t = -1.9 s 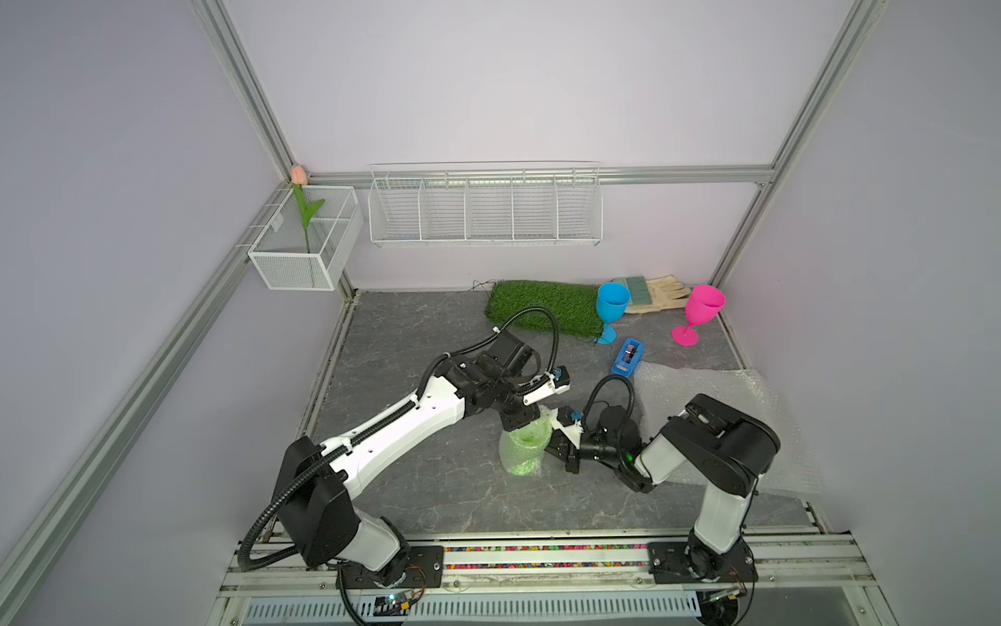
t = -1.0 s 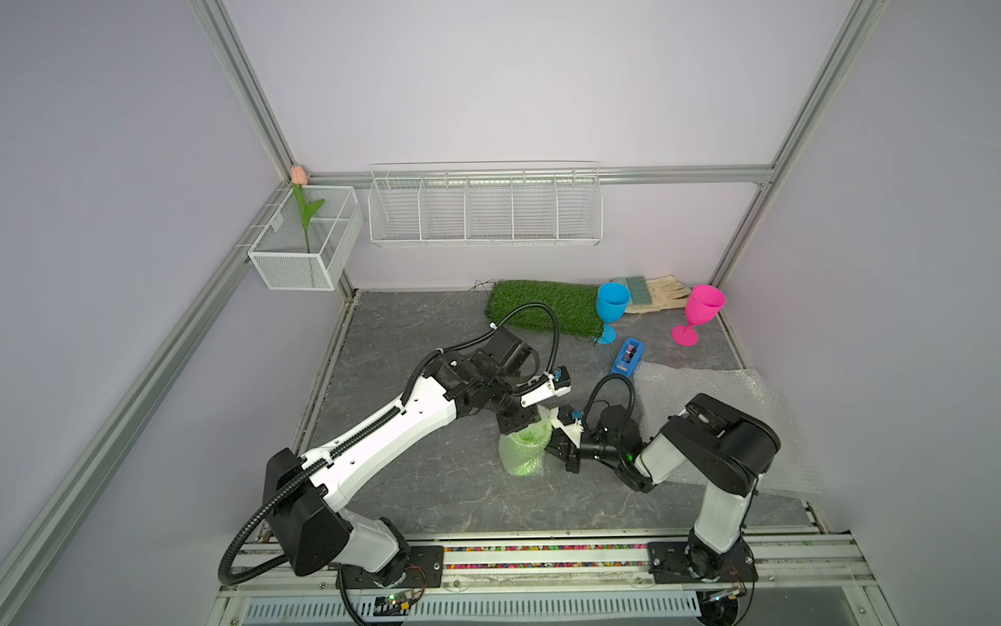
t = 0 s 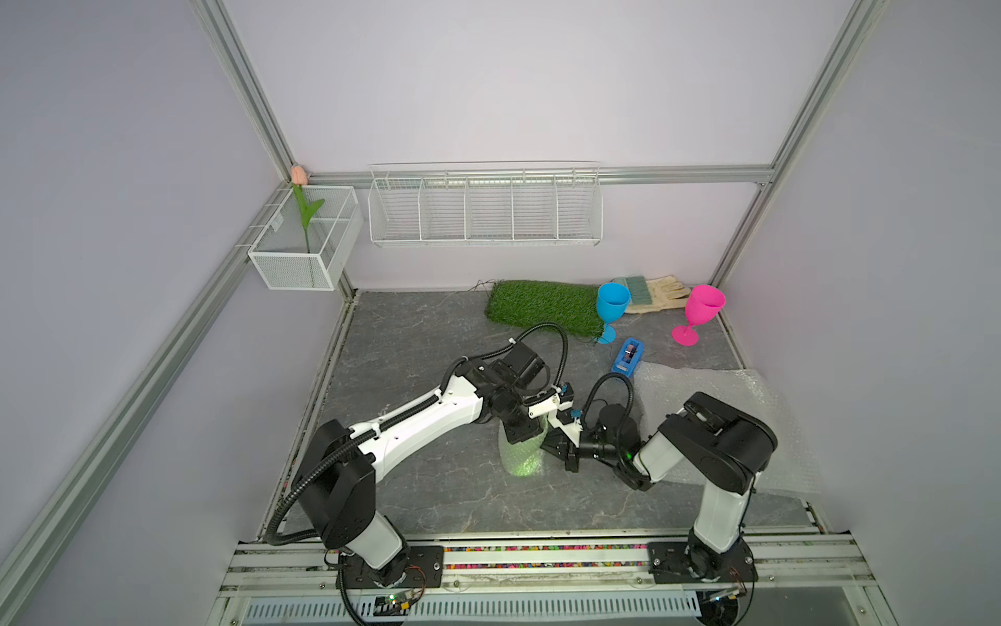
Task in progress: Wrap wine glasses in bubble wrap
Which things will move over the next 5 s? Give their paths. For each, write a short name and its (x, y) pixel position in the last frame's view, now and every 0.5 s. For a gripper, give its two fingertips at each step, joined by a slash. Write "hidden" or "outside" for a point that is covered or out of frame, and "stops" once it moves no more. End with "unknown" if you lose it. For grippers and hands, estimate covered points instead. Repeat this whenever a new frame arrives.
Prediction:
green glass in bubble wrap: (522, 444) (522, 443) (524, 440) (502, 405) (479, 370) (461, 341) (457, 334) (454, 327) stops
robot's left gripper: (537, 430)/(538, 432) (532, 396)/(540, 413) (494, 391)/(516, 402) (502, 425)/(510, 427) (484, 390)/(486, 390) (440, 325)/(442, 326) (439, 315)/(442, 315) (430, 313)/(449, 313) (426, 299)/(447, 298) (432, 308)/(453, 308) (429, 344)/(451, 346)
robot's right gripper: (533, 443)/(534, 442) (533, 442)/(533, 441) (533, 443)/(533, 442) (533, 444)/(533, 442) (541, 438)/(545, 422) (556, 413)/(563, 399) (567, 421)/(575, 408) (568, 418)/(576, 406) (575, 410)/(588, 396) (605, 397)/(623, 392) (643, 420)/(659, 422)

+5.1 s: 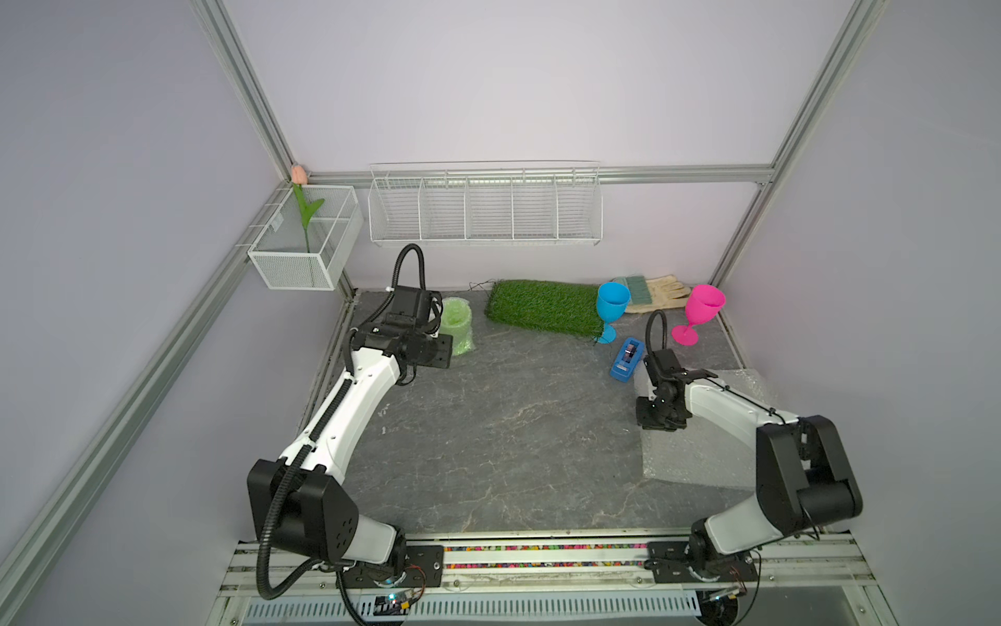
bubble wrap sheet: (720, 427) (718, 424) (693, 423) (598, 434) (546, 437) (538, 437) stops
robot's left gripper: (429, 350)/(451, 352) (427, 344)/(449, 347) (423, 343)/(445, 346) (420, 360)/(442, 363) (416, 357)/(439, 359) (436, 369)/(449, 369) (469, 423)/(472, 422) (462, 443)/(464, 443) (450, 431)/(475, 429) (443, 420)/(482, 416) (444, 416)/(482, 413)
robot's right gripper: (644, 424)/(656, 424) (656, 417)/(658, 417) (625, 414)/(626, 414) (519, 422)/(520, 422) (461, 431)/(469, 431) (489, 401)/(506, 402) (560, 400)/(576, 402) (574, 410)/(592, 410) (604, 355)/(634, 358) (608, 322)/(636, 319) (601, 312)/(626, 306)

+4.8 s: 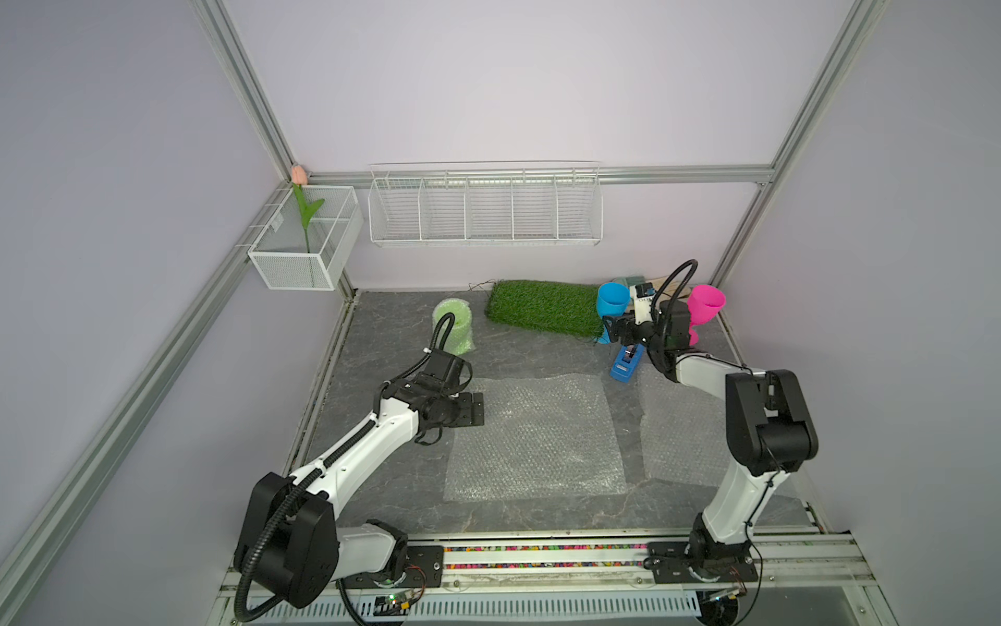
blue wine glass: (612, 310) (610, 308) (611, 307) (612, 308) (612, 316) (613, 324) (549, 384) (498, 432) (486, 447) (488, 443) (496, 441)
robot's left gripper: (443, 416)/(482, 413) (445, 415)/(483, 412) (446, 415)/(483, 412) (445, 415)/(482, 413) (438, 413)/(474, 410) (428, 408)/(460, 401) (441, 432)/(458, 427) (448, 438)/(457, 435) (453, 439)/(454, 439) (455, 434)/(456, 434) (461, 422)/(462, 422)
robot's right gripper: (604, 318)/(630, 312) (598, 309)/(623, 302) (597, 304)/(621, 295) (599, 300)/(621, 293) (607, 294)/(629, 287) (613, 299)/(636, 294) (529, 376)/(548, 379) (475, 416)/(496, 424) (471, 425)/(493, 433) (476, 410)/(504, 419) (502, 417)/(521, 422)

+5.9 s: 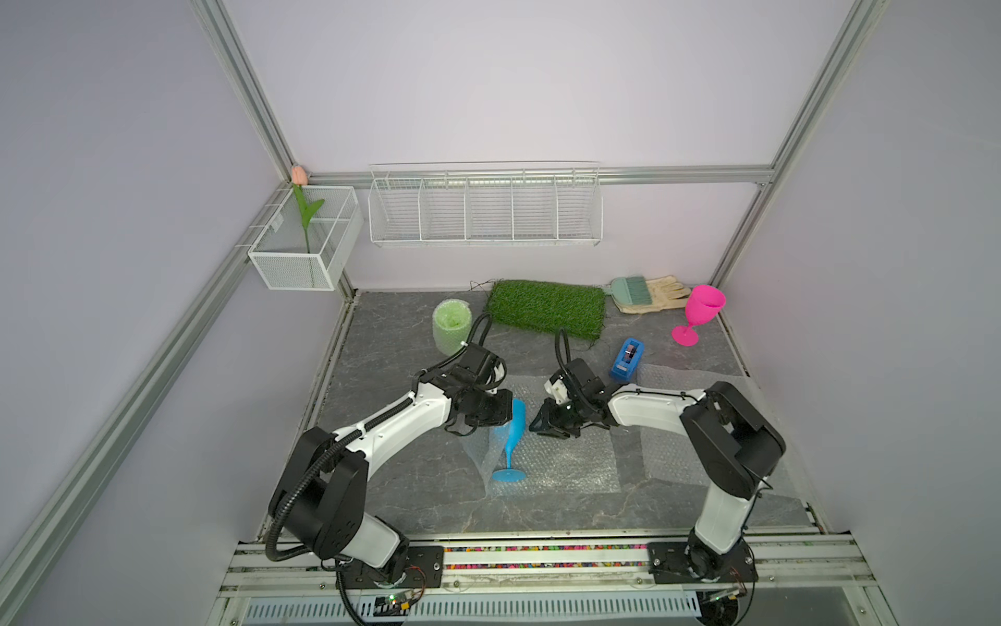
blue wine glass: (510, 438) (514, 441) (518, 443) (516, 439) (517, 438) (521, 439) (526, 440) (532, 438) (539, 438) (539, 439) (524, 442)
bubble wrap sheet: (544, 437) (547, 435) (551, 434) (553, 431) (554, 430) (556, 430) (559, 430) (562, 430) (564, 429) (560, 429) (545, 430)
robot's left gripper: (509, 417)/(510, 417) (521, 415)/(522, 415) (525, 413)/(526, 413) (492, 395)/(512, 393) (498, 415)/(499, 415) (525, 411)/(526, 411) (536, 414)/(537, 413) (504, 400)/(541, 396) (511, 408)/(549, 404) (516, 412)/(549, 408) (513, 411)/(538, 410)
robot's right gripper: (529, 429)/(537, 432) (519, 399)/(528, 404) (520, 403)/(521, 404) (520, 404)/(521, 404) (521, 405)/(521, 405) (530, 393)/(543, 403) (530, 406)/(532, 408) (544, 411)/(545, 412) (554, 414)/(554, 415) (558, 415)/(560, 416) (559, 412)/(570, 418)

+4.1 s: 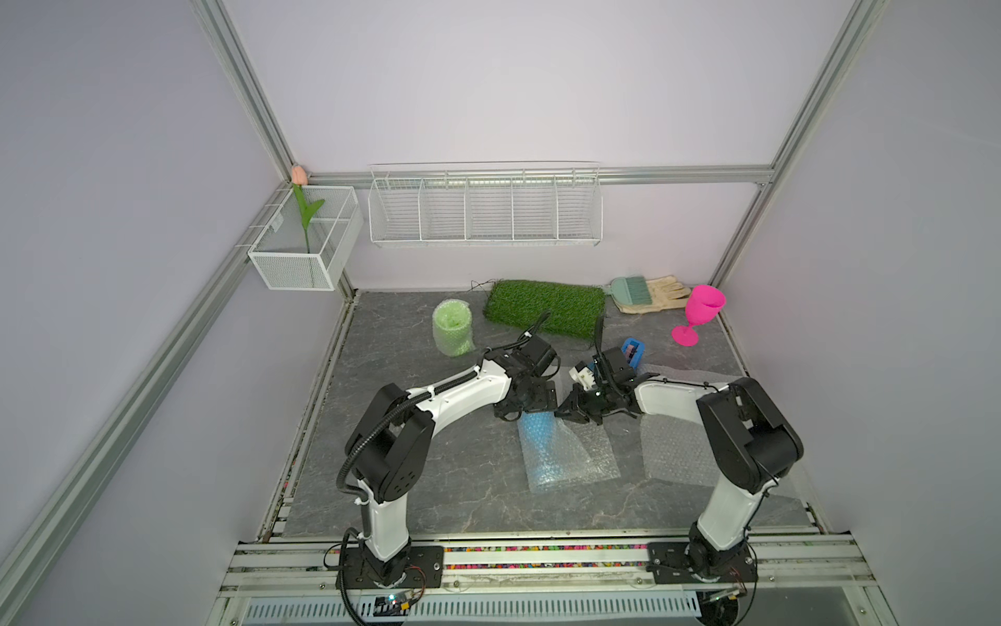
blue wine glass: (540, 438) (538, 439) (521, 442) (510, 445) (513, 451) (514, 454) (507, 453) (497, 453) stops
bubble wrap sheet: (565, 429) (560, 429) (542, 430) (532, 433) (528, 437) (527, 441) (522, 442) (514, 445) stops
robot's left gripper: (511, 409)/(550, 405) (517, 411)/(549, 408) (509, 410)/(532, 407) (508, 408)/(523, 402) (509, 409)/(522, 404) (502, 413)/(527, 408) (493, 417)/(523, 416) (487, 417)/(518, 417) (478, 427)/(512, 430) (487, 428)/(521, 437) (482, 427)/(509, 427)
robot's right gripper: (554, 415)/(555, 415) (557, 414)/(561, 417) (556, 418)/(566, 423) (527, 473)/(532, 473) (530, 468)/(536, 470) (537, 432)/(549, 437) (526, 445)/(546, 453) (510, 444)/(520, 450) (512, 455)/(515, 457) (516, 458)/(523, 462) (534, 447)/(547, 453)

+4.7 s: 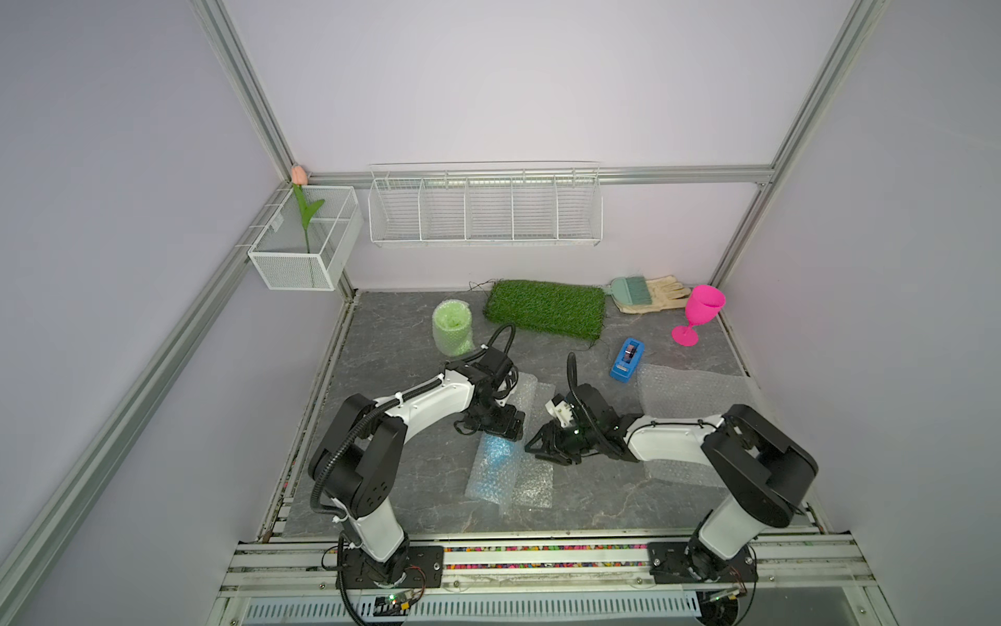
blue wine glass: (497, 455) (499, 445) (500, 435) (498, 435) (495, 436) (496, 435) stops
bubble wrap sheet: (513, 444) (512, 433) (510, 421) (510, 418) stops
robot's left gripper: (489, 429)/(520, 437) (485, 423)/(509, 419) (492, 418)/(506, 406) (489, 419)/(504, 407) (481, 415)/(505, 408) (483, 413)/(508, 408) (484, 413)/(508, 407) (483, 411)/(506, 406) stops
robot's right gripper: (525, 450)/(535, 456) (536, 443)/(547, 447) (525, 457)/(530, 459) (510, 451)/(513, 452) (545, 437)/(560, 440) (525, 443)/(541, 451) (526, 421)/(534, 427) (541, 435)/(542, 435) (531, 433)/(532, 433) (504, 439)/(510, 438) (510, 443)/(526, 440)

